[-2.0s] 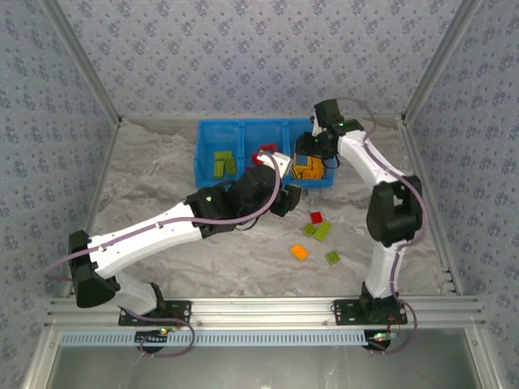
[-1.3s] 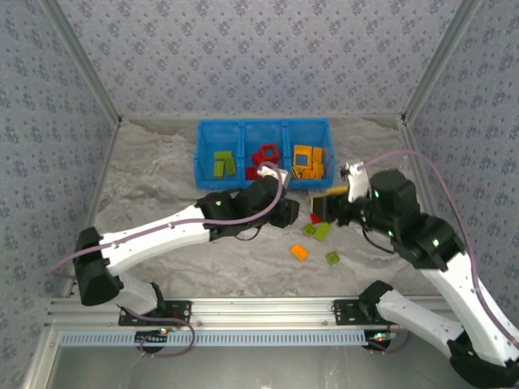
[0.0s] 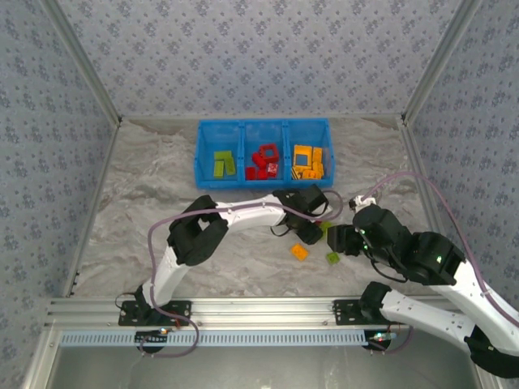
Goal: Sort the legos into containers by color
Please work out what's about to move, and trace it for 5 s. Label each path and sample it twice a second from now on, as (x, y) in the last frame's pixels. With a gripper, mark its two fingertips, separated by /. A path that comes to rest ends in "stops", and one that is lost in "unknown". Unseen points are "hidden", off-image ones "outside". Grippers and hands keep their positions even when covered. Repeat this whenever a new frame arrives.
robot's left gripper: (304, 226)/(314, 237) (308, 227)/(314, 233) (285, 213)/(291, 218) (224, 162)/(232, 163) (222, 145)/(229, 144) (223, 148)/(233, 145) (217, 149)/(228, 146) (207, 161)/(222, 158) (231, 212)/(246, 217) (240, 223)/(256, 229) (240, 240)/(254, 248)
robot's right gripper: (330, 232)/(348, 230) (330, 231)/(348, 230) (308, 227)/(325, 221) (242, 191)/(257, 184) (204, 162)/(220, 154) (205, 163)/(221, 155) (218, 170)/(234, 162) (270, 183)/(287, 179) (307, 207)/(325, 206) (292, 236)/(311, 230) (291, 255)/(307, 248)

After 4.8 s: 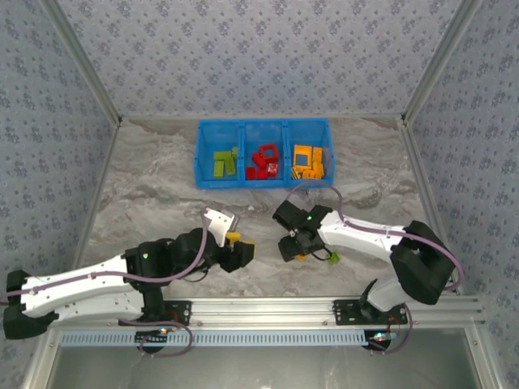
orange lego brick: (299, 252) (302, 247) (304, 245) hidden hidden hidden hidden (314, 146) stops
robot's left gripper: (240, 237)/(254, 244) (243, 241)/(257, 249) (247, 228)/(263, 235) (251, 208)/(268, 214) (272, 183)/(291, 189) (276, 180)/(294, 186) (286, 170)/(304, 178) (283, 176)/(301, 185) (283, 192)/(299, 200) (299, 226)/(313, 235) (314, 228)/(328, 238)
robot's right gripper: (289, 253)/(308, 246) (294, 253)/(304, 249) (301, 221)/(310, 220) (309, 155)/(318, 157) (306, 148)/(314, 150) (311, 144)/(320, 144) (311, 141)/(320, 140) (301, 140)/(315, 138) (325, 124)/(341, 125) (337, 210)/(354, 210) (326, 227)/(342, 225)

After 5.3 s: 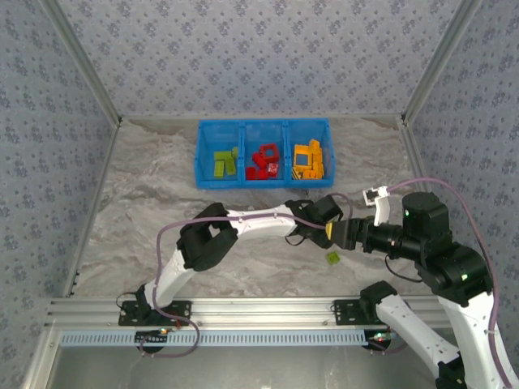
robot's left gripper: (315, 228)/(329, 238) (318, 226)/(330, 235) (313, 232)/(319, 237) (256, 180)/(265, 182) (212, 149)/(220, 148) (219, 139)/(226, 139) (216, 148)/(223, 149) (210, 149)/(224, 150) (221, 132)/(239, 131) (263, 215)/(279, 223) (270, 224)/(287, 232)
robot's right gripper: (327, 227)/(341, 225) (325, 226)/(339, 225) (325, 225)/(339, 223) (314, 210)/(327, 208) (230, 194)/(245, 183) (217, 174)/(234, 165) (231, 172)/(249, 165) (250, 173)/(267, 168) (313, 194)/(331, 196) (313, 214)/(330, 215) (314, 212)/(324, 212)

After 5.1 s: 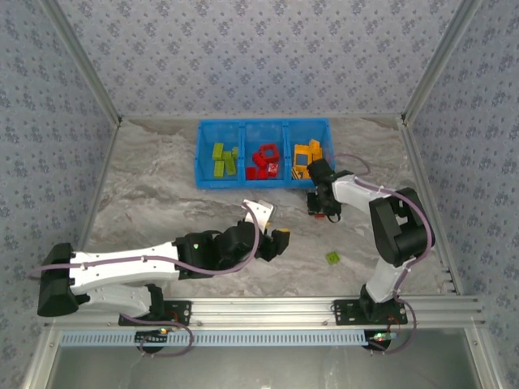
small red lego brick: (319, 212) hidden hidden (255, 155) stops
robot's left gripper: (269, 223)/(286, 231) (238, 190)/(257, 193) (230, 187)/(249, 189) (231, 192)/(249, 195) (239, 201)/(256, 205) (280, 237)/(294, 249) (324, 250)/(334, 267) (330, 254)/(335, 262) (302, 231)/(308, 237) (221, 173)/(229, 175) (213, 160)/(220, 162)
robot's right gripper: (314, 211)/(323, 212) (274, 179)/(283, 178) (259, 155)/(267, 155) (252, 148)/(264, 149) (261, 132)/(273, 133) (322, 183)/(340, 183) (339, 223)/(357, 222) (340, 227)/(358, 225) (329, 223)/(343, 218) (248, 212)/(264, 202) (243, 204)/(259, 195)

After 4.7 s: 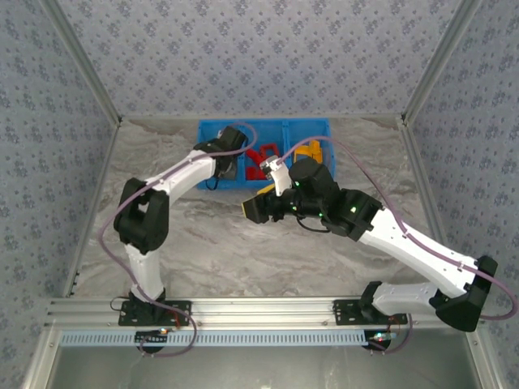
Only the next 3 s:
robot's left gripper: (215, 168)/(223, 170) (210, 160)/(217, 162) (206, 158)/(219, 162) (173, 151)/(205, 148) (137, 200)/(169, 194) (141, 205)/(170, 202) (144, 196)/(171, 192)
robot's right gripper: (243, 205)/(259, 195) (245, 204)/(260, 196) (251, 205)/(267, 198) (313, 163)/(345, 166) (350, 188)/(380, 194) (347, 183)/(375, 186) (346, 189)/(374, 190)

